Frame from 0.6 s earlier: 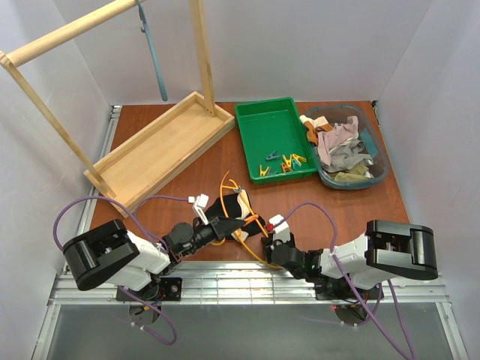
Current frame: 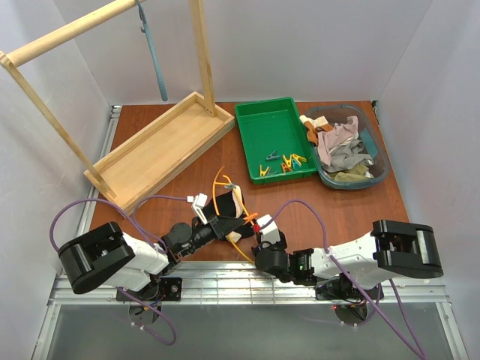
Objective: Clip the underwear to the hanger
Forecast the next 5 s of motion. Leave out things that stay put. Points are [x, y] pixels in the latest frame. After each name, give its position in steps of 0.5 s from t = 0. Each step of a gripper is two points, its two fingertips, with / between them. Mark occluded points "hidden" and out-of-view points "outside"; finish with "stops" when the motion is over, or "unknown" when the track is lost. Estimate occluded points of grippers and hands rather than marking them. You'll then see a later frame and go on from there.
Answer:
orange plastic hanger: [234, 218] [238, 219] [242, 221] [245, 221] [245, 221] [245, 220] [245, 222] [246, 225] [247, 228] [247, 224] [247, 222]
orange clothespin: [250, 218] [250, 222] [250, 226] [252, 222] [252, 223] [253, 223] [253, 225] [254, 229] [254, 232] [254, 228] [253, 225]
pale blue clothespin: [229, 185] [234, 184] [239, 183] [241, 182] [241, 182] [241, 182] [242, 185] [243, 189] [244, 193] [241, 190] [240, 187]
left gripper: [244, 219]/[245, 223] [244, 223]/[246, 227] [245, 226]/[246, 230] [246, 223]/[248, 226] [247, 223]/[248, 227] [247, 224]/[248, 227] [247, 226]/[249, 229] [248, 228]/[249, 232] [248, 231]/[250, 235] [248, 228]/[249, 232] [247, 225]/[249, 229]
right gripper: [253, 241]/[260, 238] [256, 241]/[263, 238] [258, 241]/[265, 239] [259, 241]/[266, 239] [259, 242]/[267, 240] [259, 244]/[266, 242] [264, 239]/[272, 238] [270, 233]/[279, 234] [276, 227]/[286, 229] [267, 231]/[276, 226] [262, 232]/[271, 223]

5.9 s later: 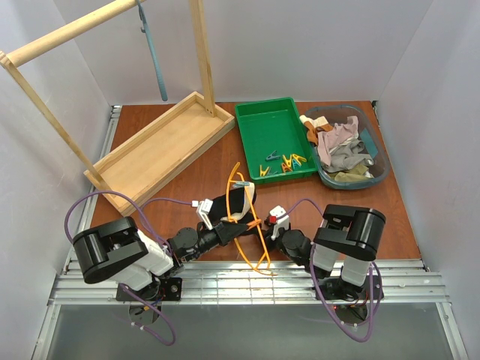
black underwear with cream waistband: [235, 208] [240, 208] [251, 207] [251, 208] [249, 206] [250, 204] [258, 205] [265, 206] [261, 208] [257, 209] [255, 210]
orange clothespin: [253, 224] [253, 221] [252, 218] [252, 217] [251, 214] [250, 213] [252, 217] [253, 222] stops
pale blue clothespin: [240, 184] [238, 182] [233, 179] [232, 180] [227, 178] [226, 177] [234, 178] [242, 180] [237, 182] stops
left gripper: [247, 224]/[249, 228] [247, 222]/[249, 226] [247, 219]/[247, 223] [246, 218]/[247, 222] [245, 216]/[246, 219] [244, 215]/[245, 218] [246, 219]/[247, 222] stops
right gripper: [257, 230]/[265, 223] [265, 222]/[269, 219] [281, 215]/[286, 211] [276, 220]/[282, 215] [271, 220]/[276, 215] [273, 218]/[278, 213] [277, 215]/[282, 210] [282, 212]/[286, 206] [277, 208]/[280, 202] [270, 209]/[273, 204] [268, 211]/[270, 205]

